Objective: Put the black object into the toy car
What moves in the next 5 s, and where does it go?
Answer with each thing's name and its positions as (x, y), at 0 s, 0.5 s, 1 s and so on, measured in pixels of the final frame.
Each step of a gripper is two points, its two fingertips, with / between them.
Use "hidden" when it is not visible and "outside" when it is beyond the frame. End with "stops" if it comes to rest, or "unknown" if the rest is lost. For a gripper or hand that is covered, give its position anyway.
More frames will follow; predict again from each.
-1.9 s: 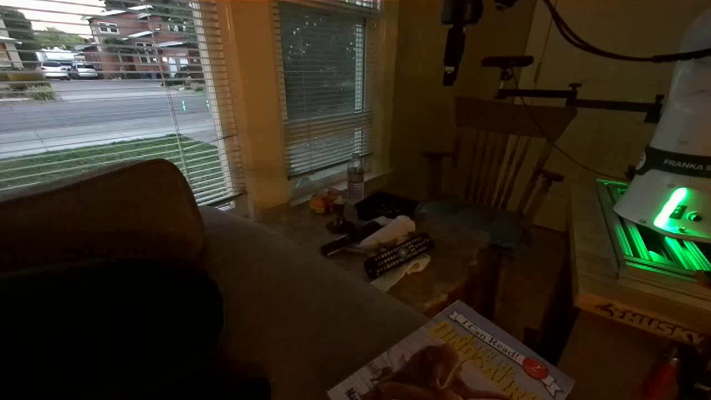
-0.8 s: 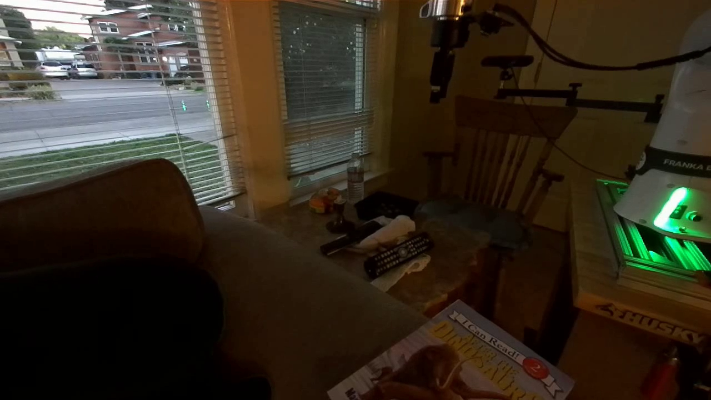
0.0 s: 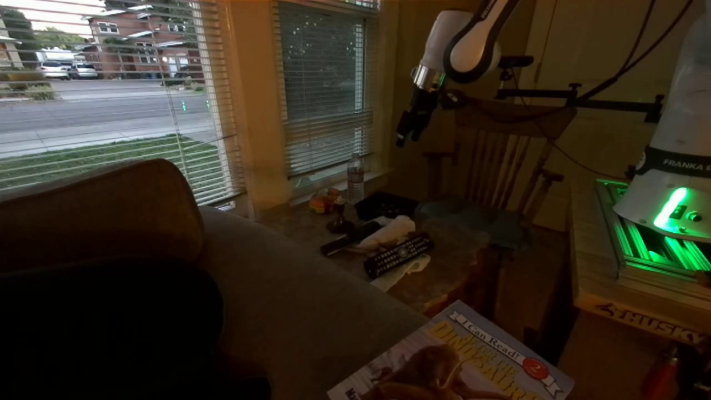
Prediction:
gripper: (412, 140)/(399, 146) (412, 158)/(398, 165) (411, 160)/(397, 166) (406, 180)/(391, 185) (404, 192)/(390, 199) (403, 202)/(390, 209) (399, 206)/(388, 214) (396, 209)/(386, 216) (394, 210)/(384, 216) stops

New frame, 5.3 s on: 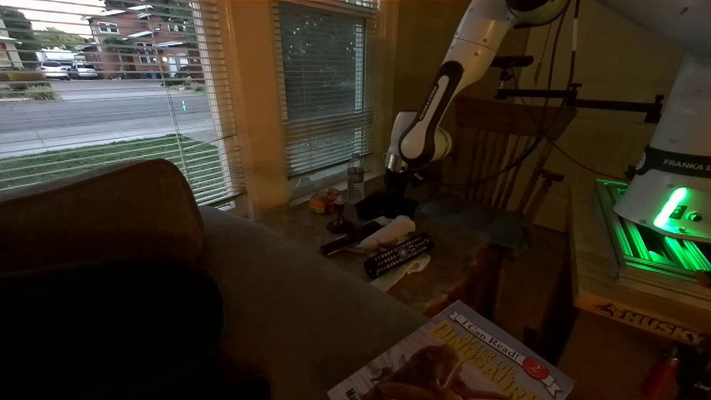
small black object: (390, 211) (390, 211) (390, 211) (390, 210) (387, 204) (378, 183) (364, 172) (350, 163) (344, 164) (341, 167) (337, 171)
gripper: (391, 215)/(383, 219) (391, 216)/(384, 220) (389, 217)/(386, 219) (389, 218)/(386, 219) (384, 209)/(382, 210) (379, 184)/(377, 185) (364, 167)/(361, 168) (350, 160)/(347, 161) (343, 167)/(340, 168) stops

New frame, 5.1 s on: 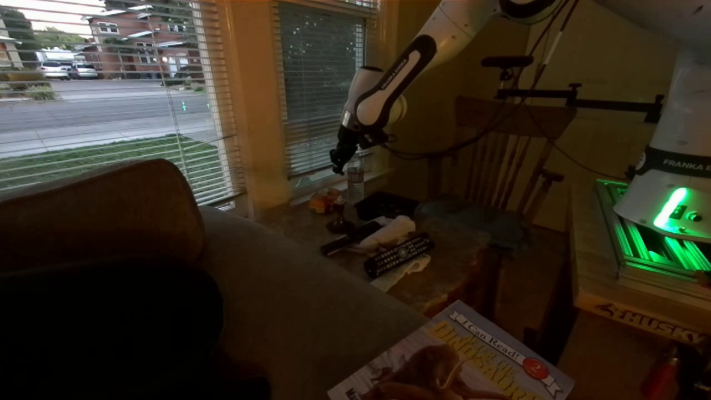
small black object: (337, 171) (335, 177) (333, 183) (331, 188) (330, 190) (329, 193) (327, 194) stops
gripper: (338, 171)/(336, 172) (335, 174)/(333, 176) (334, 181)/(331, 183) (331, 186)/(329, 187) (331, 189)/(328, 190) (330, 191)/(328, 192) (328, 191)/(325, 192) (330, 188)/(320, 193) (329, 181)/(315, 188) (322, 166)/(308, 173) (319, 152)/(304, 156)

